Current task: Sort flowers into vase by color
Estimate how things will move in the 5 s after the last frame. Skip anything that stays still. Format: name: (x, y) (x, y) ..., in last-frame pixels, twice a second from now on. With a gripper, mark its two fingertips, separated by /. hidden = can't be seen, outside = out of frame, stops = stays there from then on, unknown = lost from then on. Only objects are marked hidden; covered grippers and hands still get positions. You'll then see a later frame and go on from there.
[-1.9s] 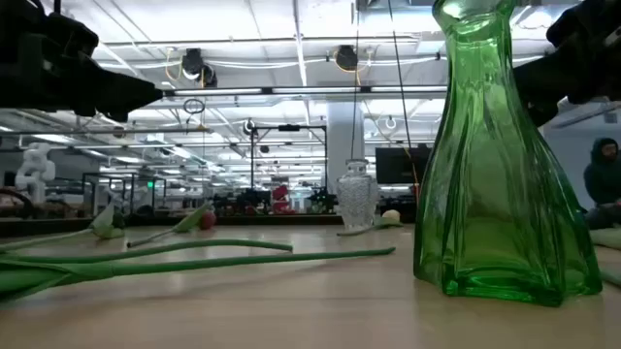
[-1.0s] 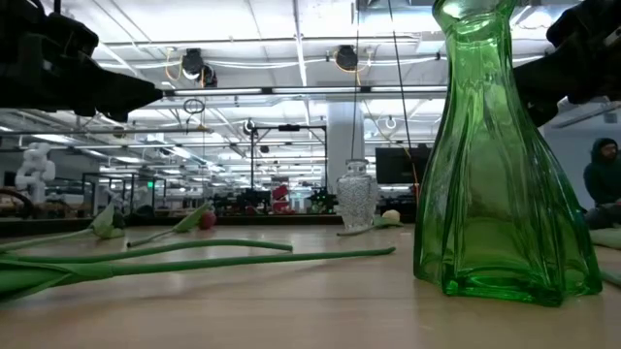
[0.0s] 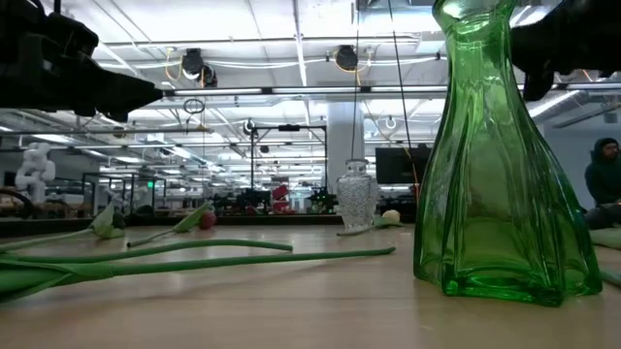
peach tulip: hidden hidden hidden hidden hidden hidden hidden hidden (450, 94) (379, 52) (362, 89)
robot's right gripper: (485, 49)/(483, 53) (485, 32)/(483, 38) (474, 57)/(474, 58) (434, 114)/(434, 114) (439, 159)/(446, 160) (453, 210)/(474, 209) (470, 257)/(482, 256) (463, 201)/(463, 201) (433, 100)/(433, 100) (374, 49)/(374, 49) (358, 87)/(358, 87)

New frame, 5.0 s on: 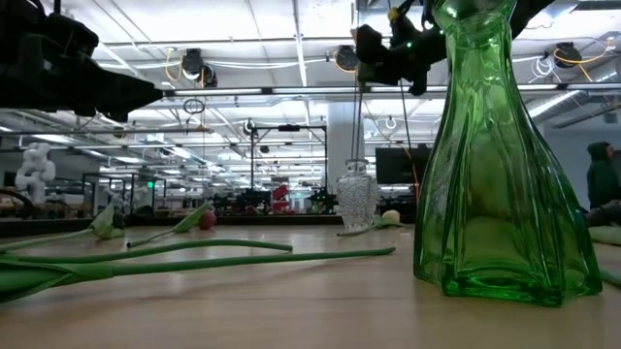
peach tulip: (362, 89) (353, 116) (358, 127) (369, 130) stops
robot's left gripper: (162, 94)/(153, 88) (162, 94)/(153, 88) (162, 94)/(153, 89) (162, 94)/(153, 89) (162, 94)/(153, 89) (161, 90)/(152, 84) (158, 64)/(147, 42) (179, 73)/(180, 56) (176, 129)/(190, 119) (99, 184)/(123, 182) (77, 229)/(103, 228)
robot's right gripper: (358, 87)/(358, 87) (345, 116)/(346, 116) (352, 113)/(356, 115) (352, 111)/(363, 117) (376, 101)/(390, 107) (456, 112)/(475, 118) (482, 150)/(500, 156) (541, 181)/(547, 185) (530, 148)/(536, 157) (525, 143)/(534, 152) (505, 133)/(518, 145)

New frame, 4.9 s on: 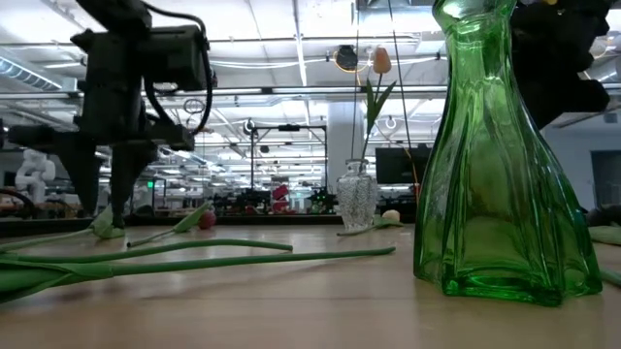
dark purple tulip: (66, 231) (69, 230) (82, 226) (241, 12) hidden hidden (469, 10) (466, 21) (475, 70) (474, 120) (508, 142)
robot's left gripper: (90, 215)/(115, 215) (68, 253)/(93, 252) (110, 235)/(112, 235) outside outside outside outside outside outside outside outside
robot's right gripper: (512, 137)/(524, 148) (490, 130)/(502, 142) (491, 132)/(503, 143) (557, 129)/(558, 140) (578, 147)/(577, 162) (587, 146)/(583, 162) stops

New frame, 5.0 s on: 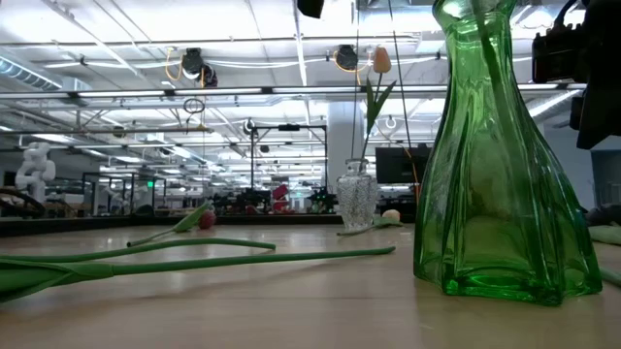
dark purple tulip: (508, 142) (508, 142) (500, 142) (497, 142) (505, 142) (508, 142) (505, 142) (505, 142) (505, 142) (506, 142) (490, 142)
robot's left gripper: outside outside outside outside outside outside outside outside outside (214, 83)/(201, 24) (203, 35)/(216, 18)
robot's right gripper: (587, 146)/(583, 162) (587, 146)/(583, 162) (583, 144)/(581, 161) (565, 142)/(566, 158) (565, 141)/(567, 157) (566, 141)/(567, 157) (565, 142)/(566, 158) (564, 142)/(567, 158) (561, 142)/(564, 158) (538, 140)/(545, 155) (446, 105)/(454, 124)

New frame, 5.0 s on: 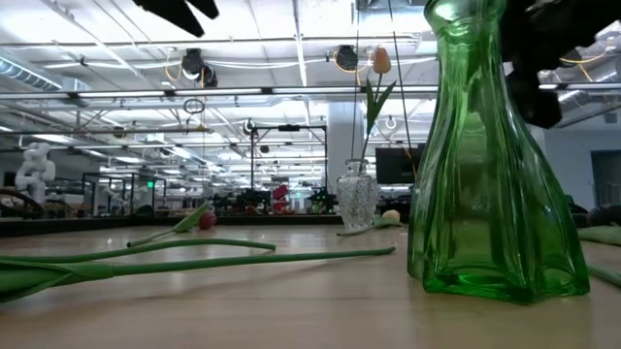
pale peach tulip: (372, 224) (372, 224) (372, 224) (372, 224) (378, 223) (396, 216) (409, 207) hidden (417, 45) (413, 48) (387, 61)
robot's left gripper: (203, 35)/(216, 18) (179, 34)/(185, 1) (182, 54)/(185, 20) (182, 55)/(183, 23) (182, 55)/(183, 22) (182, 55)/(183, 21) (182, 54)/(183, 21) (180, 55)/(188, 27) (172, 51)/(191, 30) stops
robot's right gripper: (446, 105)/(454, 124) (391, 141)/(407, 151) (361, 178)/(379, 183) (346, 225)/(371, 232) (375, 252)/(396, 253) (392, 250)/(393, 250) (433, 198)/(433, 198) (438, 112)/(438, 112) (412, 61)/(412, 61) (407, 72)/(407, 72) (388, 88)/(388, 88)

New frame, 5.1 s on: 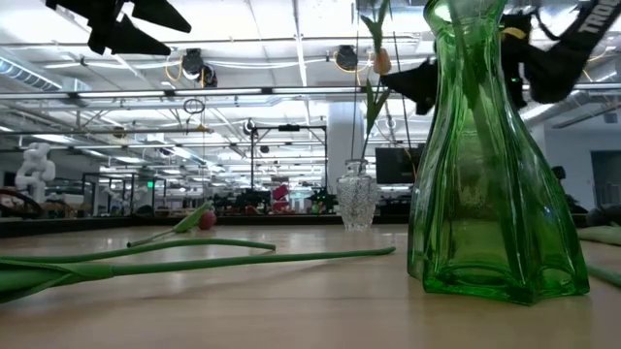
peach tulip: (373, 131) (369, 133) (365, 135) (358, 138) (353, 138) (353, 138) (360, 138) (355, 138) (350, 138) (345, 138) (341, 138)
pale peach tulip: (380, 64) (364, 74) (347, 85) (336, 101) (338, 116) (340, 122) (346, 130) (343, 132) (339, 133) stops
robot's left gripper: (172, 50)/(191, 28) (172, 51)/(191, 29) (172, 51)/(191, 30) (172, 51)/(191, 30) (172, 51)/(191, 30) (172, 51)/(191, 30) (171, 52)/(190, 33) (173, 53)/(191, 31) (177, 46)/(193, 20) (181, 21)/outside (229, 74)/(262, 52)
robot's right gripper: (378, 89)/(378, 89) (342, 88)/(342, 88) (341, 91)/(341, 91) (339, 112)/(339, 112) (342, 127)/(342, 127) (343, 133)/(343, 133) (345, 139)/(346, 140) (360, 136)/(363, 137) (388, 128)/(392, 131) (437, 140)/(437, 140) (447, 150)/(447, 150)

